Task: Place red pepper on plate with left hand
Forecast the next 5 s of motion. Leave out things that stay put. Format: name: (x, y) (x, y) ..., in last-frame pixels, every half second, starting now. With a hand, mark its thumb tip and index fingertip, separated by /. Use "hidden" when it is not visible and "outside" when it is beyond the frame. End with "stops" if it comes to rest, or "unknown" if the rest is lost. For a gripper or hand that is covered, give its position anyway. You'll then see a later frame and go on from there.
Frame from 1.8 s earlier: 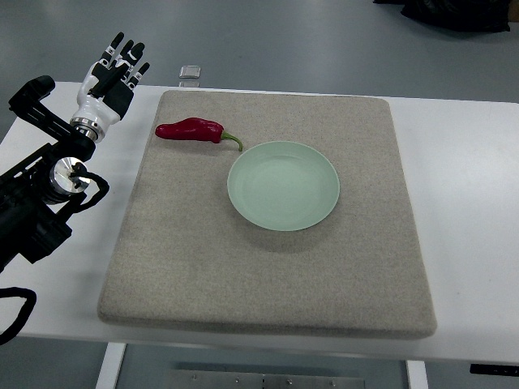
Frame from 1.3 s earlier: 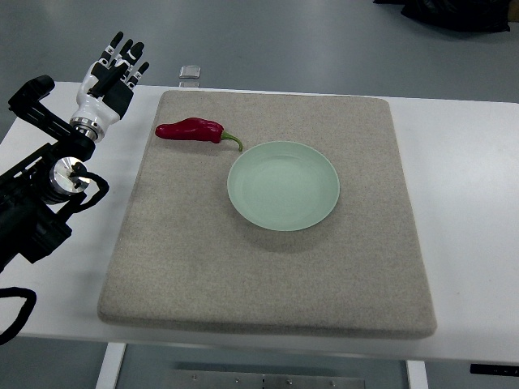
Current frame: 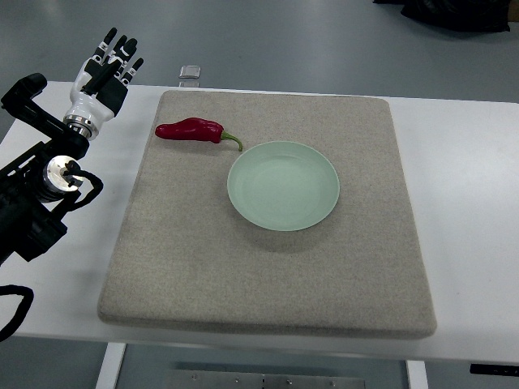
left robot hand: (134, 40)/(114, 28) (136, 43)/(118, 31) (139, 43)/(118, 28) (164, 56)/(137, 23) (182, 82)/(161, 34) (195, 92)/(176, 35) (211, 111)/(206, 48) (205, 136)/(215, 74) (195, 140)/(209, 84) (184, 139)/(200, 90) (191, 138)/(206, 95)

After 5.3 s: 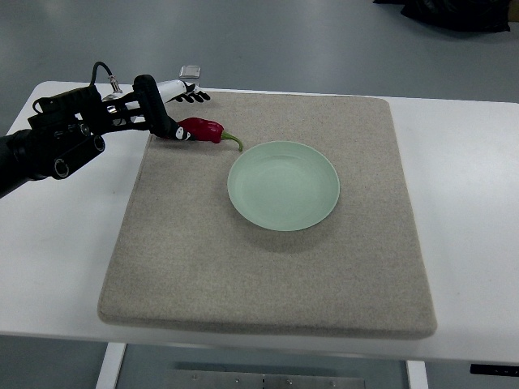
red pepper: (195, 130) (196, 130) (196, 131) (197, 131) (206, 129) (232, 123) (270, 132) (293, 162) (292, 168) (289, 173) (287, 177)
left robot hand: (195, 138)/(209, 97) (199, 141)/(212, 107) (195, 142)/(207, 117) (194, 139)/(206, 118) (203, 136)/(212, 118) (227, 130)/(237, 112) (264, 138)/(277, 120) (288, 167)/(304, 150) (285, 172)/(310, 142) (281, 176)/(315, 132) (272, 161)/(302, 107)

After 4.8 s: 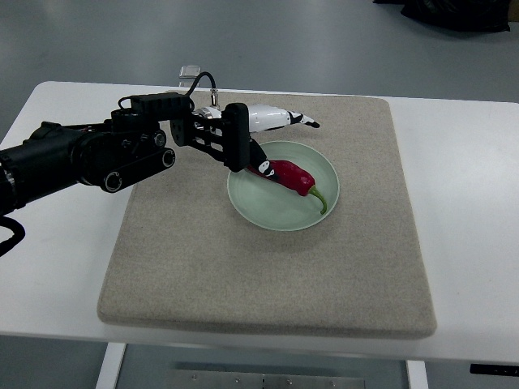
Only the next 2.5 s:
left robot hand: (278, 179)/(319, 126) (261, 128)/(270, 73) (241, 84)/(223, 31) (205, 72)/(182, 32) (169, 60)/(141, 33) (148, 53)/(116, 34)

